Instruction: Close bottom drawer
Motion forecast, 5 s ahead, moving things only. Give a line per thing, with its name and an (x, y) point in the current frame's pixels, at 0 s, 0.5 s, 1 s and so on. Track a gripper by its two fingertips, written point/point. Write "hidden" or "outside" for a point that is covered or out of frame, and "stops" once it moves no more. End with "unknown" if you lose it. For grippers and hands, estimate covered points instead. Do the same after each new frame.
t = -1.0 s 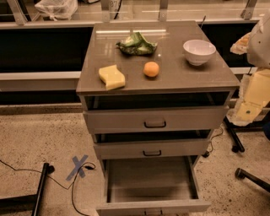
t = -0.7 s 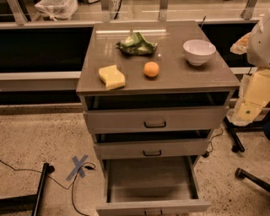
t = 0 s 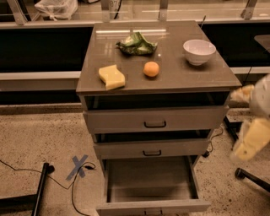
robot gripper with yellow fingers: (231, 96)/(235, 159) (229, 108)/(237, 169) (216, 130)/(224, 185) (204, 149)/(211, 196) (199, 166)/(206, 206) (192, 189)/(198, 214) (186, 204)/(193, 214) (178, 212)/(185, 214) (166, 206)/(172, 214) (163, 204)/(168, 214) (162, 210)/(163, 214)

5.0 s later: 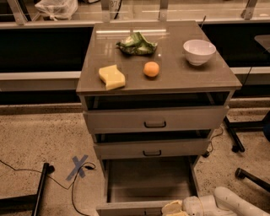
grey drawer with black handle: (151, 187) (151, 187) (151, 187) (151, 187) (151, 187) (151, 187) (151, 187) (151, 184) (151, 179) (150, 172) (149, 165)
robot gripper with yellow fingers: (162, 210)/(163, 214) (164, 209)/(165, 214) (164, 209)/(165, 213) (163, 208)/(164, 212) (163, 209)/(165, 213) (167, 211)/(168, 214) (169, 210)/(170, 213) (168, 206)/(169, 209) (166, 198)/(167, 201) (166, 187)/(166, 189) (165, 175)/(166, 178)

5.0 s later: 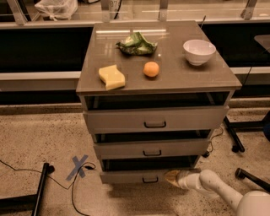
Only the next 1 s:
robot gripper with yellow fingers: (165, 175)/(166, 178) (164, 172)/(165, 175) (164, 170)/(165, 172)

